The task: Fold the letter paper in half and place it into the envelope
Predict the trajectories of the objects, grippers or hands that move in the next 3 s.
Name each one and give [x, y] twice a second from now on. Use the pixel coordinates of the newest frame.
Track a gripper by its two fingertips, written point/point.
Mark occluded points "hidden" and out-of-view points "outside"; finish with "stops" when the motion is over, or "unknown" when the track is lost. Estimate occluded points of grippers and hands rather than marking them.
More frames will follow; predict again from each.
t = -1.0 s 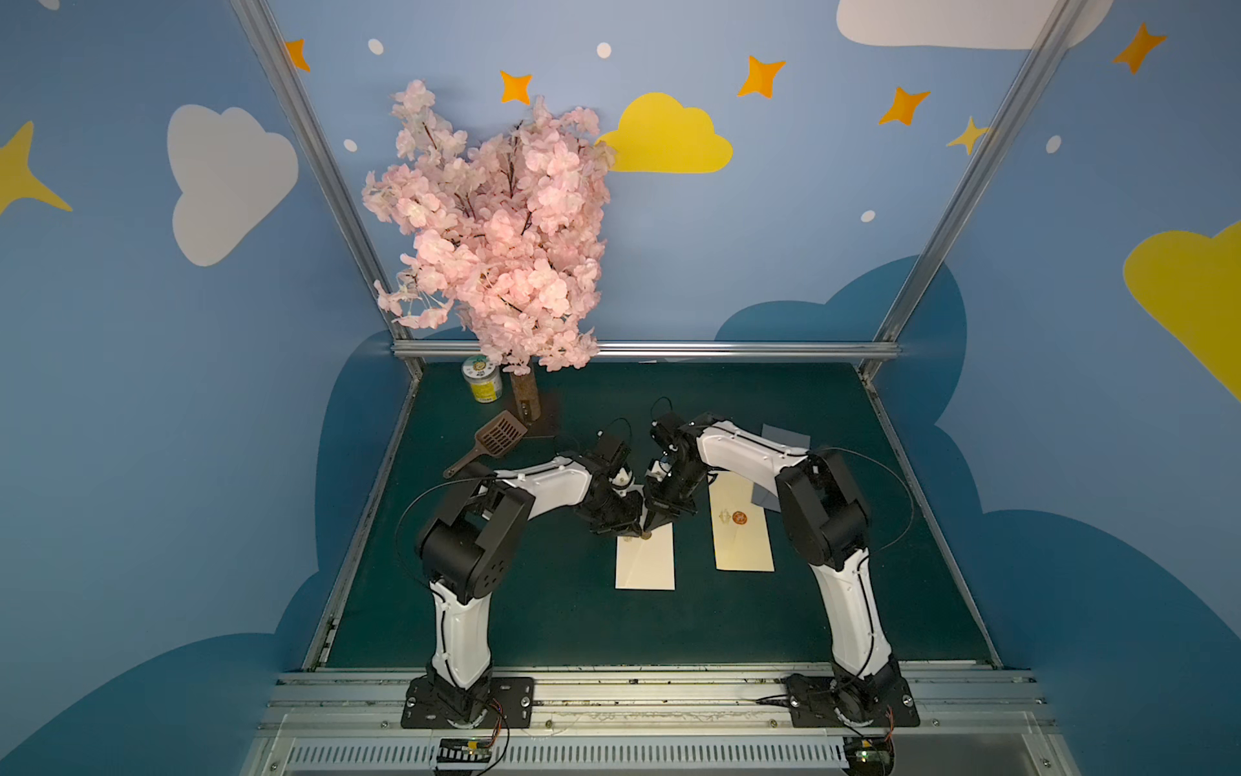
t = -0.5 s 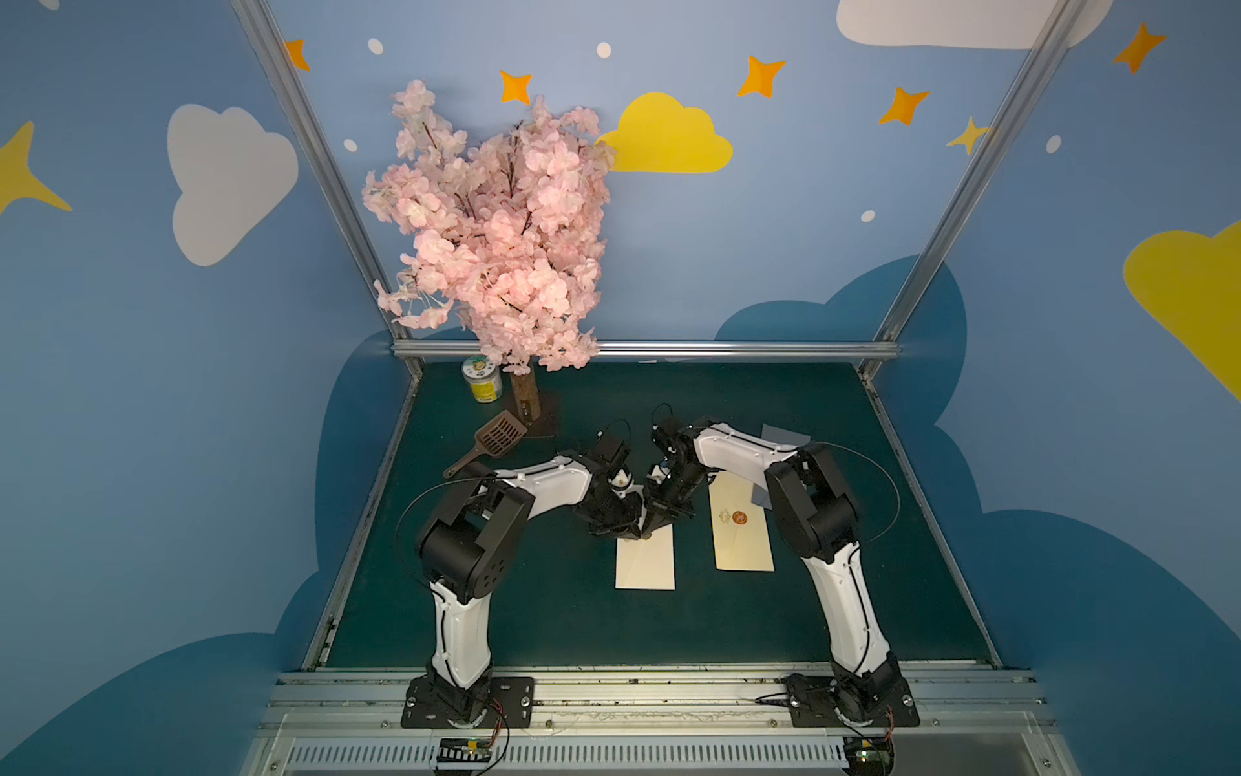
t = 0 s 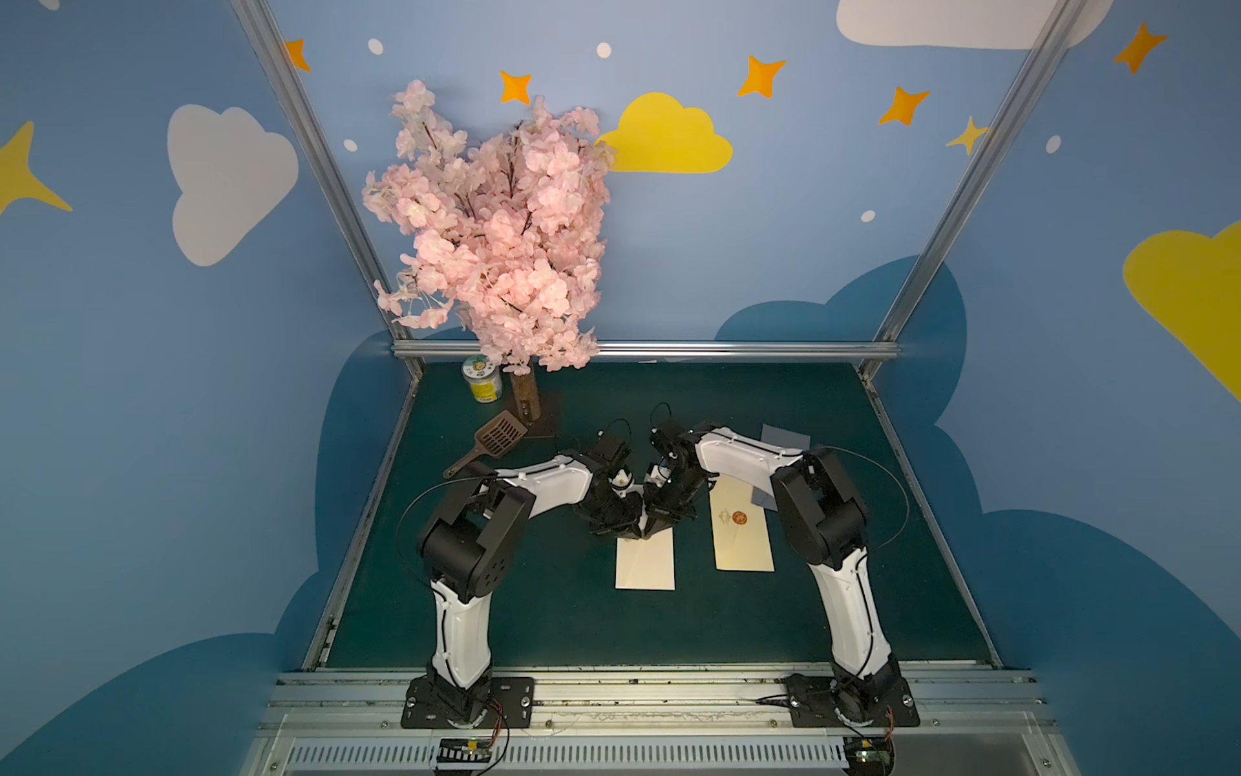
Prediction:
robot's left gripper: [640, 536]/[640, 536] [641, 534]/[641, 534] [640, 529]/[641, 529] [621, 483]/[630, 482] [491, 505]/[539, 499] [457, 497]/[503, 483] [470, 484]/[515, 479]
robot's right gripper: [651, 535]/[651, 535] [651, 536]/[651, 536] [658, 553]/[658, 553] [670, 504]/[686, 507] [733, 482]/[778, 482] [805, 493]/[852, 502] [801, 470]/[847, 477]

